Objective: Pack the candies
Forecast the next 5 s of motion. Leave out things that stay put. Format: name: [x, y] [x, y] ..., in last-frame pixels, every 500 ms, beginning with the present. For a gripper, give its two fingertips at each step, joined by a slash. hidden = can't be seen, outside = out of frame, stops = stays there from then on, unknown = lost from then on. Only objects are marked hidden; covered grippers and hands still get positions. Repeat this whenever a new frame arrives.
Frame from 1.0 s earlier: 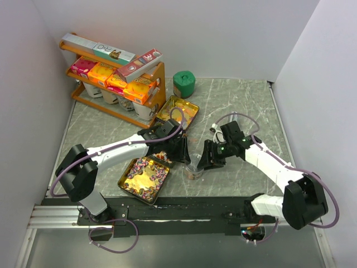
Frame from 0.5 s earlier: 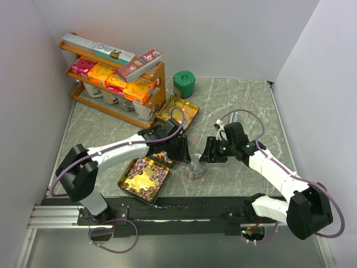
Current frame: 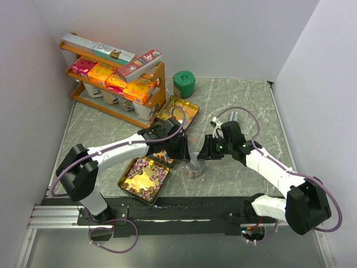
robot's left gripper: [186, 160]/[190, 160] [184, 157]/[191, 158] [179, 155]/[193, 157] [178, 152]/[193, 155] [178, 152]/[193, 155] [178, 152]/[193, 154] [178, 151]/[193, 153] [178, 152]/[193, 154] [176, 151]/[194, 153] [159, 140]/[178, 141] [132, 125]/[152, 122]
robot's right gripper: [198, 157]/[202, 157] [194, 156]/[201, 155] [194, 156]/[201, 155] [196, 156]/[204, 155] [197, 155]/[206, 154] [200, 162]/[208, 161] [197, 163]/[204, 163] [196, 162]/[202, 162] [195, 161]/[206, 160] [205, 148]/[221, 147] [241, 134]/[259, 141]

